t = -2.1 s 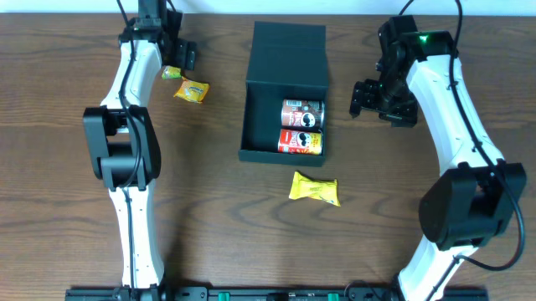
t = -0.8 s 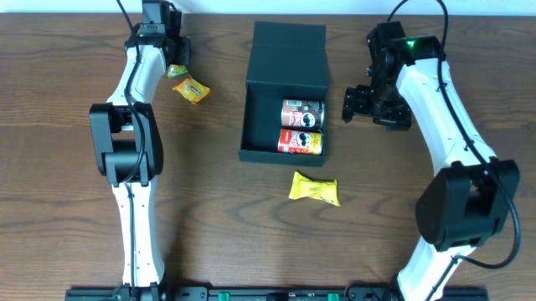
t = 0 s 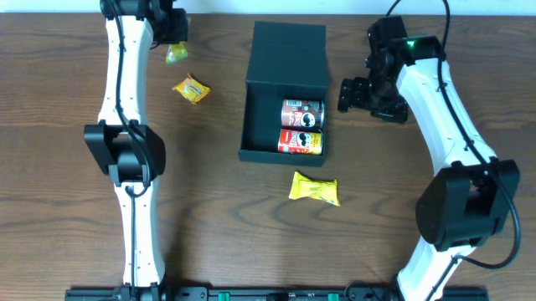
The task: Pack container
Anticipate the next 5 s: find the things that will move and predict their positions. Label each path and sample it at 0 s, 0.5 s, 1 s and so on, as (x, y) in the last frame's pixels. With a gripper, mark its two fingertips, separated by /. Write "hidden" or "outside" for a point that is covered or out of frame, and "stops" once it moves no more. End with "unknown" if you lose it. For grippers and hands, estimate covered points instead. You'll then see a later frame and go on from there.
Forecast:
green and yellow candy packet: (179, 43) (211, 66) (242, 84) (269, 97) (273, 118) (272, 122) stops
left gripper: (173, 34)/(184, 34) (206, 57)/(218, 57) (239, 72)/(250, 74) (269, 85)/(280, 87) (269, 86)/(292, 88) (219, 89)/(258, 91) (159, 93)/(215, 96) (171, 115)/(221, 118) (201, 142)/(239, 144) (218, 152)/(253, 153) (220, 141)/(254, 142)
right gripper: (343, 107)/(397, 118) (348, 106)/(403, 119) (351, 105)/(407, 120) (351, 105)/(407, 120) (351, 105)/(407, 120) (355, 107)/(414, 121) (361, 108)/(422, 121) (354, 135)/(413, 151) (343, 168)/(399, 188) (335, 201)/(387, 194) (329, 185)/(362, 223)

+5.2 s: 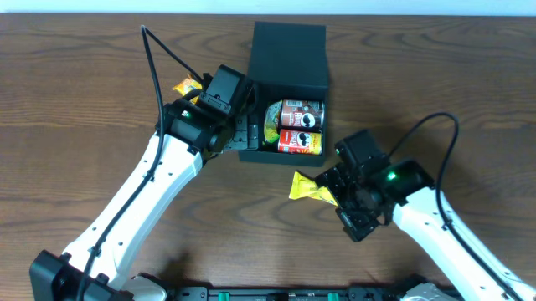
long yellow snack bar: (315, 189) (315, 189) (315, 189) (315, 189) (315, 191) (315, 191) (312, 190) (308, 194) (303, 200) (299, 206) hidden
right gripper: (327, 179)/(353, 234) (324, 177)/(341, 231) (316, 174)/(322, 224) (315, 175)/(322, 220) (315, 178)/(320, 213) (315, 179)/(320, 211) (310, 179)/(322, 209) (303, 182)/(321, 204) (296, 186)/(319, 198) (289, 191)/(317, 192) (281, 217)/(318, 217)

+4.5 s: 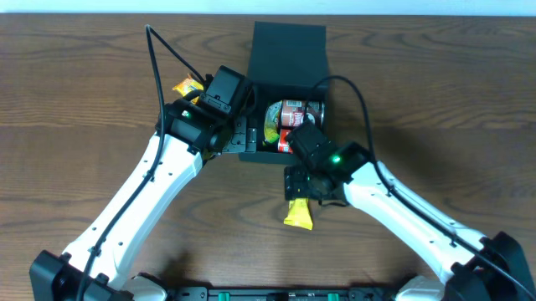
right gripper: (289, 191)/(317, 192) (281, 217)/(318, 217) (281, 220)/(317, 217) (280, 215)/(317, 212) (287, 210)/(312, 209) (288, 208)/(311, 208) (290, 206)/(312, 206) (292, 204)/(314, 204) stops

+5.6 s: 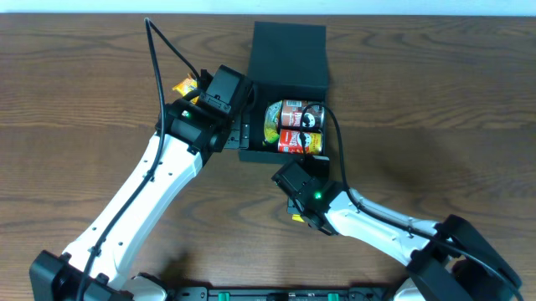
long yellow snack bar: (302, 197) (296, 192) (289, 183) (282, 151) (285, 124) (265, 115) (258, 114) stops
left gripper: (214, 135)/(246, 136) (211, 131)/(244, 132) (205, 123)/(240, 124) (179, 96)/(218, 98) (172, 95)/(211, 96) (171, 96)/(211, 97) (170, 96)/(209, 97) (168, 95)/(206, 94) (162, 91)/(195, 81) (175, 95)/(200, 77) (184, 107)/(201, 72)
right gripper: (291, 201)/(313, 201) (285, 195)/(307, 195) (277, 185)/(300, 185) (269, 157)/(292, 158) (274, 129)/(296, 131) (254, 119)/(276, 121) (249, 118)/(270, 120) (256, 105)/(283, 107) (302, 54)/(345, 60) (347, 68)/(394, 80) (349, 70)/(397, 81)

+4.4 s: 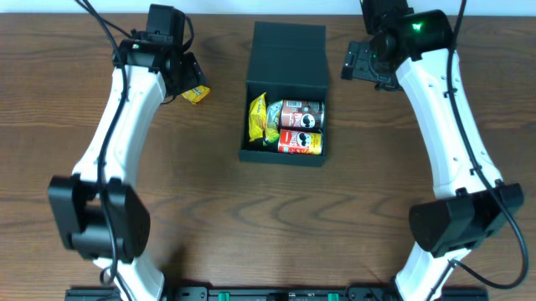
small orange-yellow snack packet: (192, 89) (192, 89) (192, 89) (192, 89) (192, 89) (192, 89) (193, 89) (193, 89) (192, 88) (196, 91) (208, 103)
left gripper: (173, 93)/(200, 79) (185, 105)/(202, 70) (180, 111)/(201, 76) (175, 97)/(206, 73) (176, 79)/(209, 77) (180, 87)/(212, 87) (184, 89)/(208, 89) (185, 88)/(204, 88) (185, 87)/(203, 87) (188, 90)/(206, 90) (198, 100)/(215, 98)
right gripper: (347, 67)/(394, 79) (349, 70)/(397, 81) (349, 71)/(397, 81) (350, 73)/(398, 83) (350, 74)/(398, 84) (351, 77)/(400, 87) (350, 78)/(400, 87) (349, 78)/(399, 87) (349, 76)/(398, 86) (348, 72)/(397, 83) (347, 65)/(395, 76)

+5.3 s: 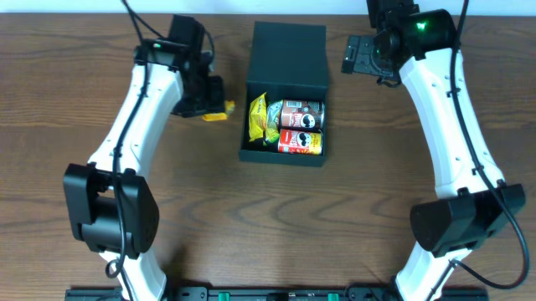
small orange-yellow snack packet: (215, 110) (239, 149) (253, 188) (249, 200) (246, 210) (246, 210) (246, 210) hidden hidden hidden hidden
left gripper: (204, 106)/(220, 104) (231, 119)/(246, 117) (246, 134)/(262, 132) (225, 167)/(252, 166) (220, 202)/(253, 199) (233, 214)/(268, 204) (236, 218)/(272, 206) (239, 218)/(267, 212) (242, 217)/(262, 212) (244, 209)/(262, 204) (248, 190)/(265, 186)
right gripper: (346, 61)/(394, 72) (345, 56)/(393, 68) (348, 55)/(396, 68) (361, 65)/(414, 79) (375, 74)/(433, 89) (379, 74)/(437, 89) stops

